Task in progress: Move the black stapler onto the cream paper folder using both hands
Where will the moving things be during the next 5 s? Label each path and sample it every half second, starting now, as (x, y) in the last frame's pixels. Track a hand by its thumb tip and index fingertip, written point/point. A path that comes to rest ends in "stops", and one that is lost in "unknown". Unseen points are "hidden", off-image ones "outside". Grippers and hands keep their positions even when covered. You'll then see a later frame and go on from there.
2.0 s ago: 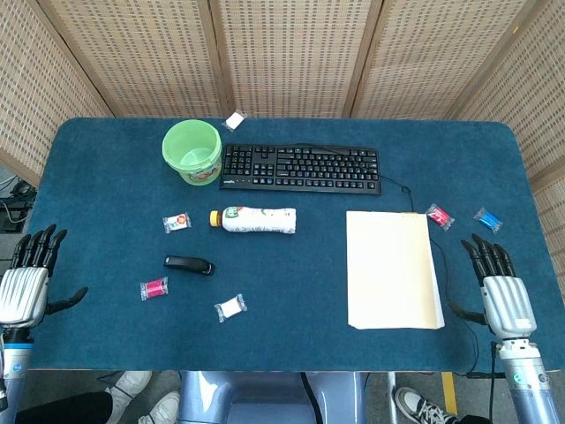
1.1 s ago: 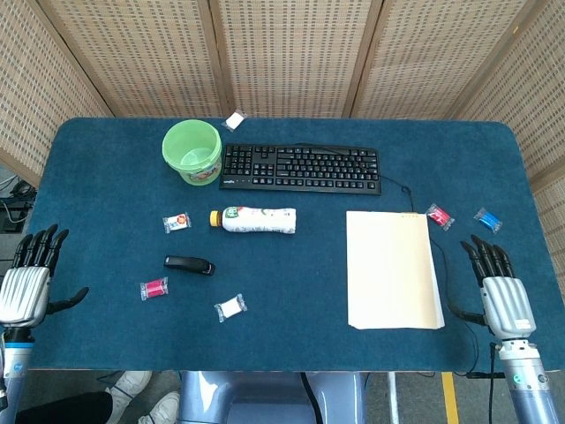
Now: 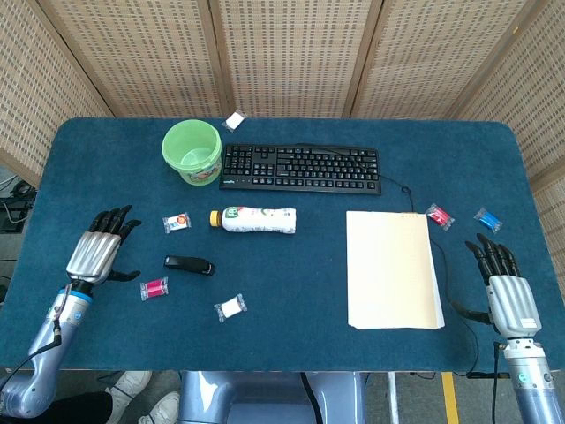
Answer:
black stapler: (189, 265) (189, 265) (189, 265) (189, 265) (203, 256) (240, 244) (277, 244) (296, 249) (302, 260) stops
left robot hand: (139, 272)/(140, 222) (170, 276)/(174, 232) (185, 276)/(188, 243) (188, 275)/(192, 248) (200, 268)/(204, 242) (234, 258)/(242, 231) (273, 256)/(284, 232) (293, 260)/(305, 235) (309, 266)/(316, 233) (283, 251)/(292, 210) (219, 218)/(224, 164)
right robot hand: (452, 302)/(466, 241) (455, 301)/(470, 241) (456, 301)/(471, 240) (457, 300)/(472, 241) (459, 300)/(473, 241) (465, 297)/(482, 239) (468, 296)/(487, 238) (469, 294)/(488, 237) (471, 292)/(492, 236) (467, 294)/(487, 237) (460, 297)/(477, 239)

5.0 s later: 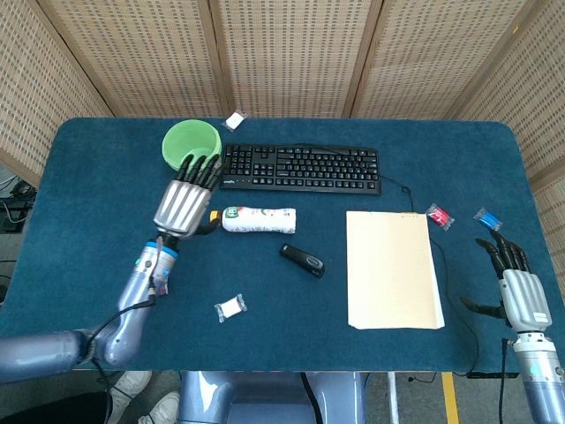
black stapler: (302, 260) (302, 260) (302, 260) (302, 260) (302, 260) (302, 260) (302, 260) (304, 260) (318, 257) (360, 249) (379, 254)
left robot hand: (219, 218)/(224, 164) (121, 254)/(115, 195) (81, 279)/(63, 223) (82, 280)/(64, 223) (80, 281)/(63, 224) (79, 281)/(63, 223) (79, 280)/(62, 223) (81, 280)/(65, 224) (83, 281)/(68, 225) (88, 284)/(75, 228) (91, 284)/(80, 230)
right robot hand: (460, 297)/(477, 239) (447, 302)/(459, 245) (410, 304)/(413, 254) (336, 291)/(335, 246) (305, 284)/(305, 242) (303, 281)/(303, 243) (304, 279)/(305, 243) (308, 273)/(310, 245) (322, 267)/(325, 244) (363, 259)/(369, 241) (382, 264)/(388, 247)

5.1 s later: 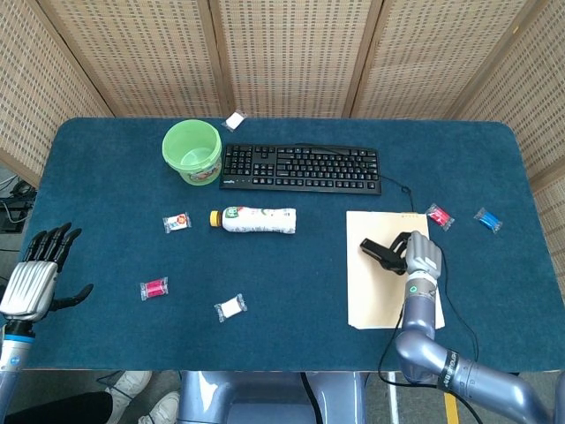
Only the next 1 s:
right robot hand: (385, 265)/(390, 248) (390, 273)/(396, 248) (396, 273)/(410, 227)

